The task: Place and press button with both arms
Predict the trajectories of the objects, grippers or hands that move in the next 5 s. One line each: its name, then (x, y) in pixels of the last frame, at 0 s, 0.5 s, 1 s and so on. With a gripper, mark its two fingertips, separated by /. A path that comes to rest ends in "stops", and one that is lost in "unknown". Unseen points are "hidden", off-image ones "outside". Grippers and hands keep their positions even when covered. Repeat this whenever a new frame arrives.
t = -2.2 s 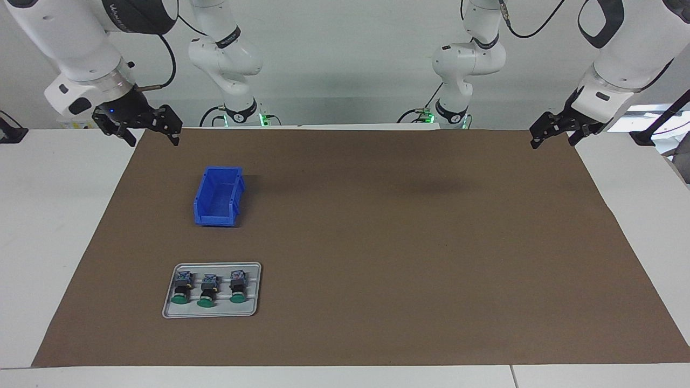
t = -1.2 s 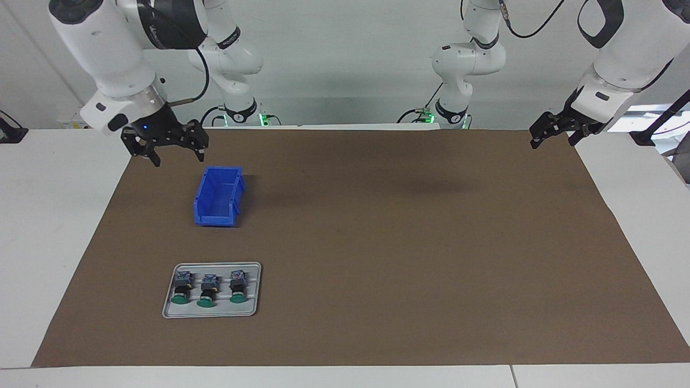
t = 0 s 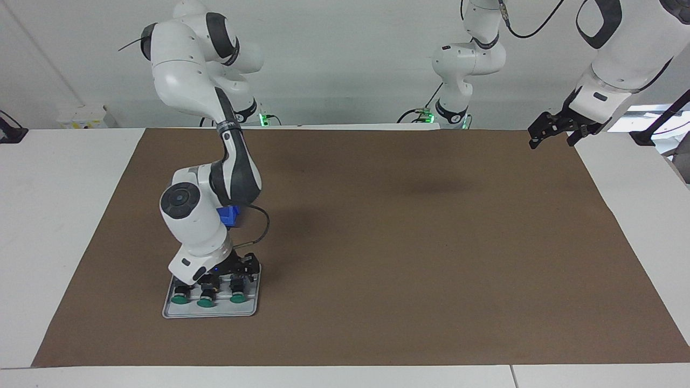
green-capped push button: (238, 287) (238, 287) (238, 287) (281, 264) (326, 239) (350, 222) (361, 218) (365, 220) stops
robot's right gripper: (218, 285)/(250, 278) (227, 286)/(253, 281) (230, 286)/(244, 283) (257, 262)/(272, 262) (323, 231)/(336, 235) (354, 211)/(362, 221) (361, 212)/(364, 223) (365, 217)/(367, 228) (357, 208)/(362, 234) (289, 198)/(307, 223) (262, 194)/(284, 217)

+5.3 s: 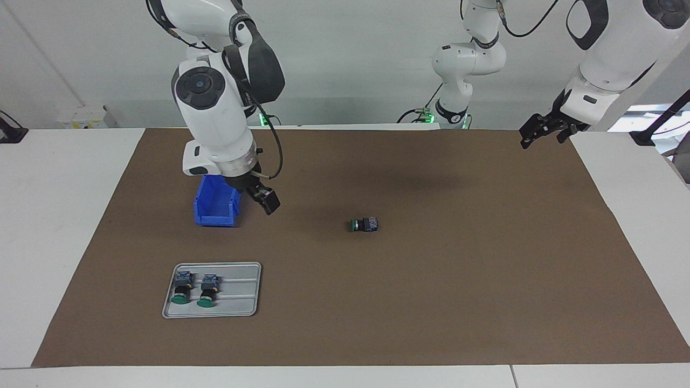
robot's left gripper: (526, 145)/(559, 140) (500, 152)/(530, 142) (470, 164)/(496, 149) (433, 192)/(450, 171) (395, 212)/(405, 187) (370, 227)/(374, 202) (363, 234)/(364, 210) (360, 237)/(361, 214) (359, 238)/(360, 219) (359, 235)/(360, 224) (361, 236)/(361, 227)
robot's right gripper: (262, 194)/(284, 217) (243, 192)/(269, 211) (175, 167)/(194, 189) (170, 177)/(203, 185) (136, 165)/(173, 168) (137, 158)/(174, 160) (131, 153)/(168, 157) stops

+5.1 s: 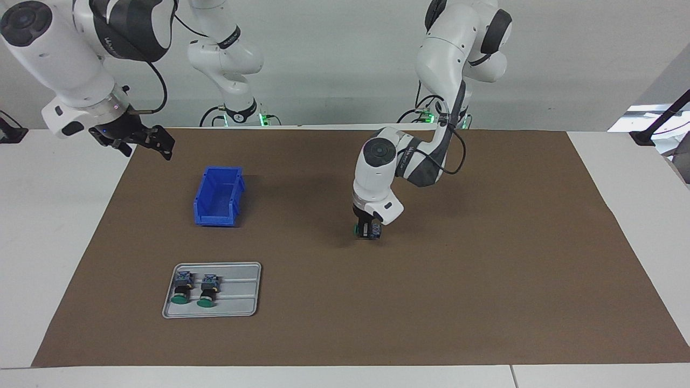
green-capped push button: (368, 231) (381, 233) (388, 231) (393, 226) (400, 220) (403, 219) (402, 222) (400, 223) stops
robot's left gripper: (361, 237)/(361, 228) (382, 239)/(380, 229) (384, 237)/(381, 229) (389, 234)/(386, 224) (397, 224)/(394, 215) (404, 226)/(400, 217) (399, 228)/(395, 219) (396, 228)/(392, 220) stops

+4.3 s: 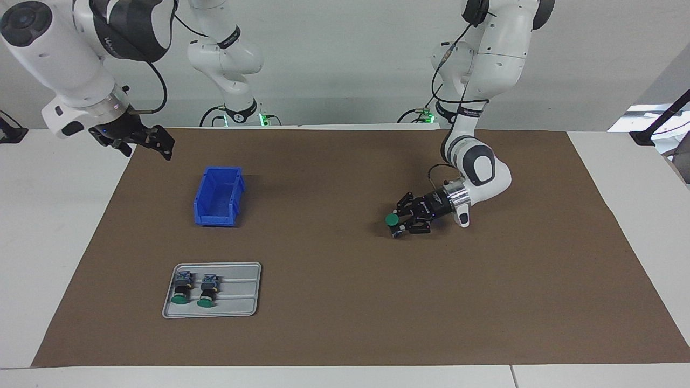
robot's left gripper: (392, 231)/(388, 222) (395, 231)/(391, 223) (395, 231)/(391, 223) (395, 231)/(391, 223) (396, 232)/(392, 224) (406, 240)/(394, 216) (413, 239)/(398, 216) (425, 232)/(411, 209) (435, 229)/(428, 207) (451, 222)/(455, 203) (446, 220)/(462, 205)

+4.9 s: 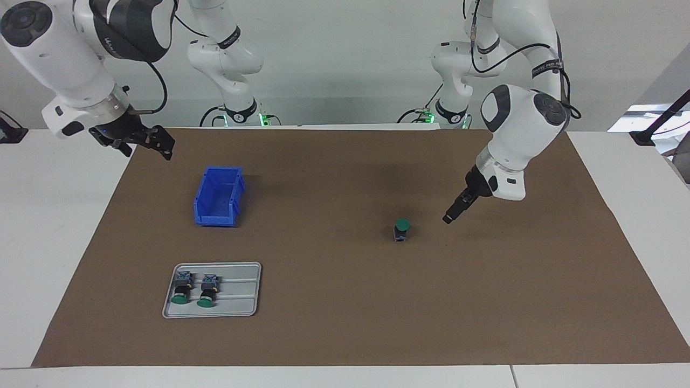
robot's left gripper: (448, 221)/(462, 204) (432, 215)/(452, 206) (423, 212)/(435, 209) (421, 213)/(422, 213) (407, 221)/(407, 221) (405, 224)/(405, 224) (403, 226)/(403, 226) (403, 227)/(403, 227) (404, 226)/(407, 226) (418, 222)/(442, 218) (464, 203)/(495, 197)

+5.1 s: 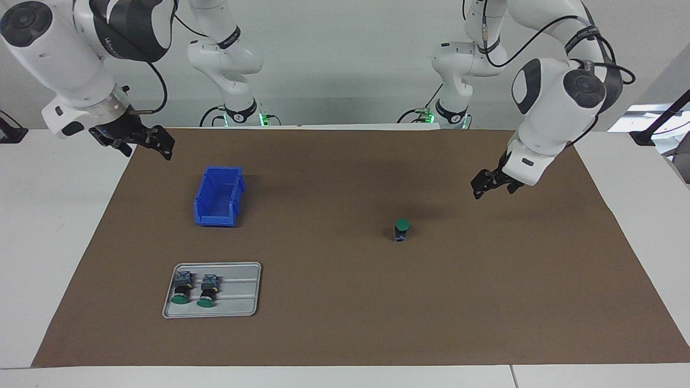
green-capped push button: (401, 230) (401, 230) (401, 230) (401, 230) (401, 230) (400, 230) (395, 234) (389, 237) (318, 229) (228, 187) (215, 182)
robot's left gripper: (479, 196)/(509, 191) (513, 163)/(546, 159) (526, 142)/(560, 138) (534, 142)/(566, 137) (538, 143)/(571, 136) (550, 141)/(583, 133) stops
robot's right gripper: (131, 153)/(168, 156) (129, 153)/(166, 156) (180, 164)/(218, 161) (311, 186)/(346, 186) (370, 203)/(402, 203) (385, 220)/(416, 217) (386, 233)/(412, 231) (389, 238)/(400, 237) (306, 245)/(319, 243) (223, 190)/(235, 188) (212, 185)/(224, 183)

